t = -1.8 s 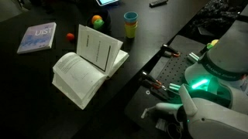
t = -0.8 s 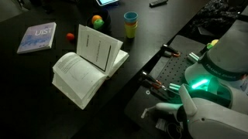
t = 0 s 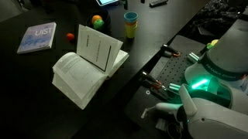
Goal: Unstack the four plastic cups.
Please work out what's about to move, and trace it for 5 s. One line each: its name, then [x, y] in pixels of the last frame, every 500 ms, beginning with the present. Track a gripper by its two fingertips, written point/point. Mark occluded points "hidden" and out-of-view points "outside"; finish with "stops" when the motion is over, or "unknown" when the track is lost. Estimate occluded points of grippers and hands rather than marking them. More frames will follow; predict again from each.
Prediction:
blue plastic cup: [131, 20] [131, 20] [131, 20] [131, 20] [131, 20] [129, 20] [127, 19] [124, 13] [126, 6] [132, 1] [145, 2]
gripper: [142, 3]/[127, 9] [150, 3]/[135, 8] [149, 9]/[134, 13] [149, 13]/[138, 15] [142, 19]/[140, 19] [136, 18]/[135, 18] [134, 17]/[133, 17] [131, 10]/[130, 10] [131, 0]/[131, 1] outside outside

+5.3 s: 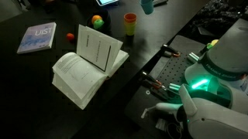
blue plastic cup: [147, 6] [147, 16] [148, 20] [148, 22] stops
gripper: [153, 0]/[152, 0] [153, 13]/[152, 13] [151, 17]/[150, 17] [155, 16]/[147, 16] [148, 11]/[134, 11] [142, 10]/[128, 11] [144, 12]/[130, 14] [146, 18]/[131, 19] [142, 21]/[132, 22] [136, 21]/[135, 21] [134, 20]/[133, 20]

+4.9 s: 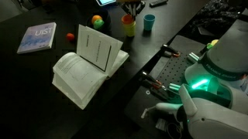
orange plastic cup: [128, 23] [127, 21] [127, 16] [126, 10] [130, 5] [136, 5] [137, 11] [136, 17] [136, 20] stops
gripper: [134, 20]/[134, 20] [133, 17]/[132, 17] [133, 15]/[133, 14] [132, 7]/[132, 7] outside [143, 1]/[142, 0] [143, 10]/[143, 10] [142, 15]/[141, 15] [142, 17]/[140, 17] [144, 15]/[136, 14] [142, 9]/[129, 9]

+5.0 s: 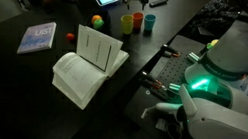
yellow plastic cup: [127, 23] [127, 23] [127, 23] [127, 23] [127, 23] [126, 23] [125, 24] [124, 23] [121, 18] [121, 11] [127, 11]
yellow plastic cup: [127, 26] [127, 26] [127, 26] [127, 26] [127, 26] [127, 26] [126, 26] [125, 26] [123, 26] stops
gripper: [142, 9]/[129, 9] [136, 14]/[121, 14] [138, 17]/[124, 18] [141, 19]/[128, 20] [140, 20]/[127, 21] [137, 20]/[126, 21] [133, 22]/[129, 22] [129, 20]/[128, 20] [126, 15]/[126, 15] [127, 6]/[126, 6] [133, 3]/[132, 3]

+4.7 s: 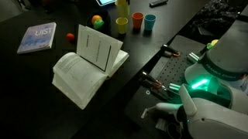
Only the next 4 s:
yellow plastic cup: [122, 8] [131, 14] [136, 22] [139, 31] [138, 34] stops
gripper: [129, 3]/[128, 3] [138, 7]/[137, 7] [143, 19]/[143, 19] [145, 27]/[144, 27] [146, 32]/[141, 32] [148, 29]/[135, 29] [140, 18]/[124, 19] [140, 6]/[123, 10] [140, 7]/[123, 11]

